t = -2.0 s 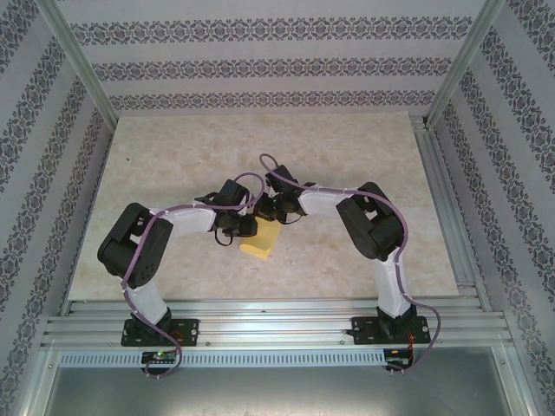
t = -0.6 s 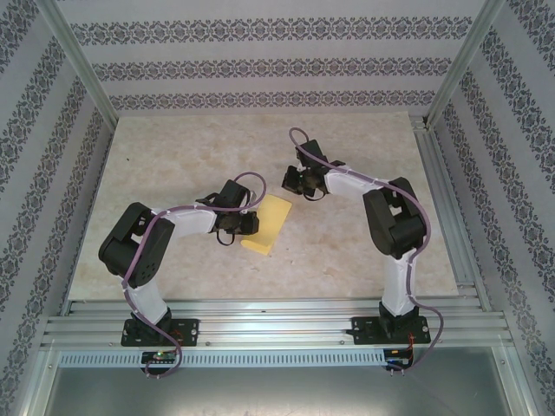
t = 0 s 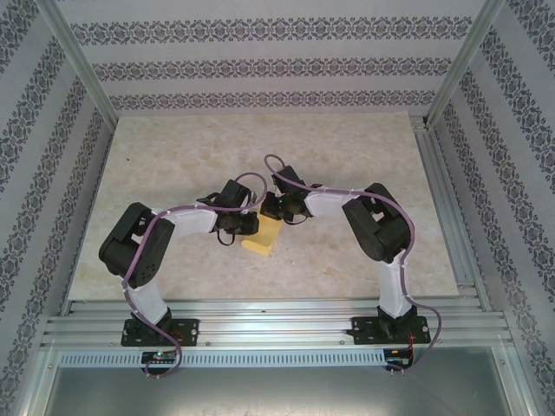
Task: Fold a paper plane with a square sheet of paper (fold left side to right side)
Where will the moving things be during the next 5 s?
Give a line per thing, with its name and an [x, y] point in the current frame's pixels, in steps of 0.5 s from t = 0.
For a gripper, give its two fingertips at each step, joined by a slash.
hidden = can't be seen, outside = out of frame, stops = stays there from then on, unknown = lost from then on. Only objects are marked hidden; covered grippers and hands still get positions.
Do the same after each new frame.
robot's left gripper: [253, 230]/[255, 230] [250, 233]/[253, 233] [245, 240]/[249, 240] [237, 255]/[241, 255] [230, 235]/[235, 234] [246, 245]/[249, 245] stops
robot's right gripper: [263, 213]/[263, 213] [261, 215]/[261, 215] [259, 217]/[259, 217] [259, 217]/[259, 217] [259, 216]/[259, 216] [259, 216]/[259, 216] [260, 210]/[260, 210] [245, 220]/[245, 220] [246, 220]/[246, 220] [248, 216]/[248, 216] [257, 205]/[257, 205]

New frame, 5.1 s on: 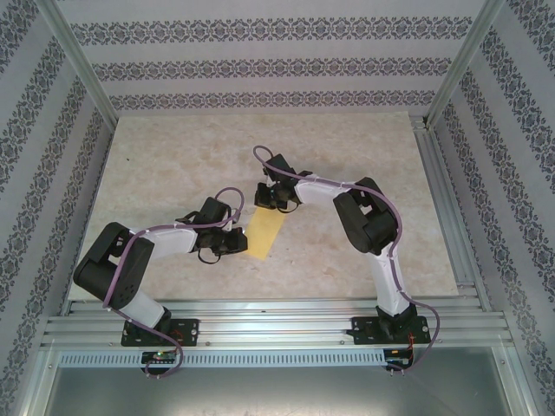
robot's left gripper: [245, 249]/[246, 249] [245, 249]/[246, 249] [245, 249]/[246, 248] [242, 248]/[244, 248] [250, 215]/[254, 214] [255, 220]/[255, 220] [255, 223]/[255, 223] [249, 233]/[250, 233] [247, 246]/[248, 246] [245, 261]/[247, 261] [240, 231]/[244, 230]
robot's right gripper: [258, 203]/[258, 203] [262, 198]/[262, 198] [282, 182]/[282, 182] [263, 219]/[263, 219] [263, 219]/[263, 219] [263, 219]/[263, 219] [262, 219]/[262, 219] [260, 220]/[260, 220] [258, 221]/[258, 221] [258, 221]/[258, 221] [259, 213]/[263, 213]

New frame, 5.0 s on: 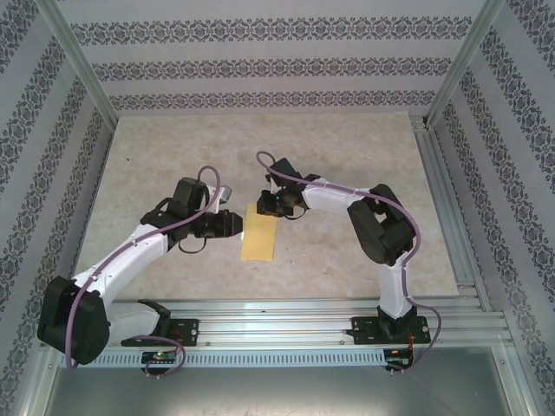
robot's left gripper: [240, 230]/[244, 229] [249, 234]/[252, 232] [251, 237]/[254, 236] [250, 240]/[253, 240] [250, 240]/[253, 240] [250, 241]/[253, 240] [250, 241]/[253, 240] [250, 241]/[253, 240] [250, 241]/[253, 240] [238, 218]/[248, 218] [235, 250]/[247, 257]
robot's right gripper: [260, 212]/[263, 213] [279, 236]/[285, 238] [266, 257]/[272, 260] [265, 256]/[272, 259] [265, 254]/[272, 257] [266, 254]/[273, 257] [266, 256]/[272, 259] [266, 254]/[271, 257] [266, 253]/[269, 255] [266, 254]/[266, 254] [268, 249]/[268, 249]

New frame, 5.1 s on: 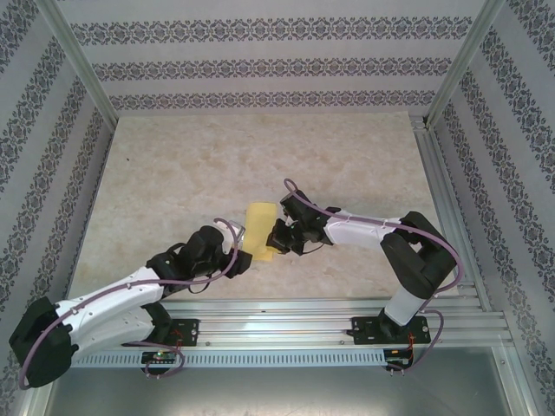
robot's left gripper: [238, 249]/[250, 256] [251, 250]/[262, 259] [255, 246]/[264, 253] [248, 248]/[259, 259] [250, 253]/[260, 266] [257, 254]/[259, 256] [258, 255]/[258, 256] [255, 252]/[256, 252] [253, 254]/[254, 254] [250, 251]/[250, 251] [250, 246]/[250, 246]
robot's right gripper: [268, 248]/[268, 248] [266, 246]/[266, 246] [269, 249]/[269, 249] [265, 245]/[265, 245] [265, 244]/[265, 245] [264, 244]/[265, 245] [278, 218]/[286, 223] [288, 206]/[294, 199] [273, 227]/[276, 218] [266, 224]/[269, 224] [261, 237]/[261, 237]

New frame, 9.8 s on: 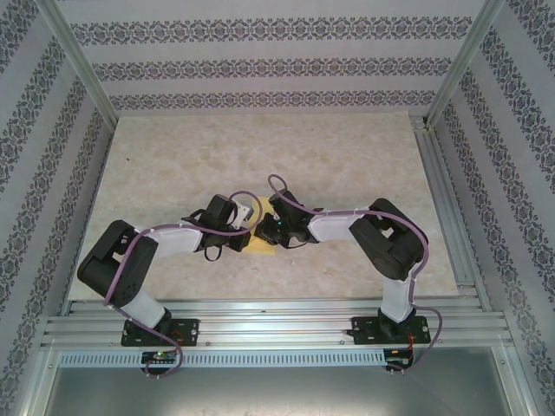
robot's right gripper: [256, 237]/[257, 238] [256, 239]/[258, 239] [256, 239]/[258, 240] [256, 239]/[257, 239] [254, 239]/[256, 240] [263, 219]/[266, 221] [253, 238]/[255, 239] [252, 239]/[253, 240] [267, 230]/[268, 230] [266, 221]/[267, 222] [256, 238]/[258, 238]

